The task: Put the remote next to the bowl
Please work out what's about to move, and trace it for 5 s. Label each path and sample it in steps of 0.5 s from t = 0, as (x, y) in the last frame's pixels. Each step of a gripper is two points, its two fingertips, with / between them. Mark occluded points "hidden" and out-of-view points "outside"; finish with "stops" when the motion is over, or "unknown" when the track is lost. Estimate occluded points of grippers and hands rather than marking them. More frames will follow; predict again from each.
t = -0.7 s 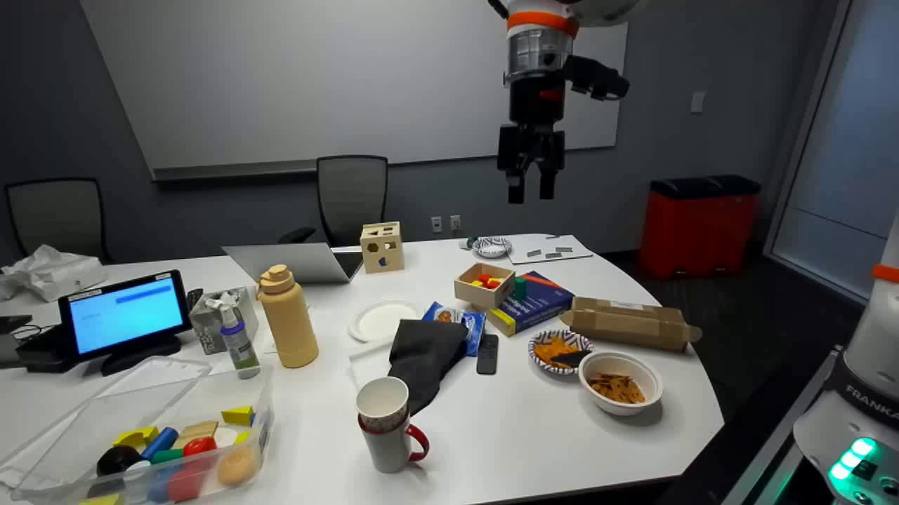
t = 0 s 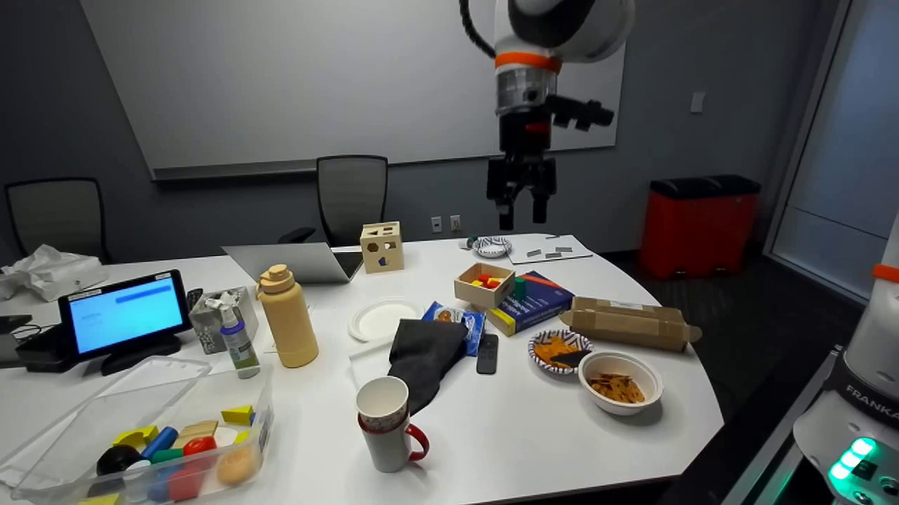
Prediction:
black remote: (487, 353) (487, 353) (487, 353) (487, 353) (487, 353) (487, 353) (483, 353) (483, 359) (490, 367) (511, 383) (537, 401)
gripper: (539, 224)/(509, 232) (527, 292)/(495, 301) (525, 326)/(492, 333) (522, 341)/(489, 346) (509, 353)/(476, 357) (502, 361)/(474, 364) (498, 362)/(478, 364) (498, 365)/(478, 367) (506, 373)/(485, 377) (528, 396)/(506, 404) (561, 409)/(539, 420)

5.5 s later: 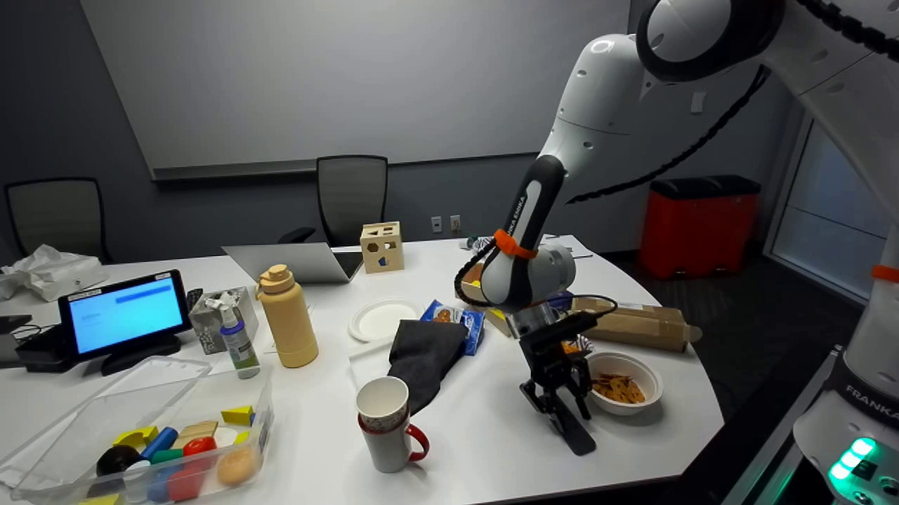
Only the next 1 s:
gripper: (587, 417)/(566, 429) (598, 408)/(562, 428) (569, 370)/(532, 389)

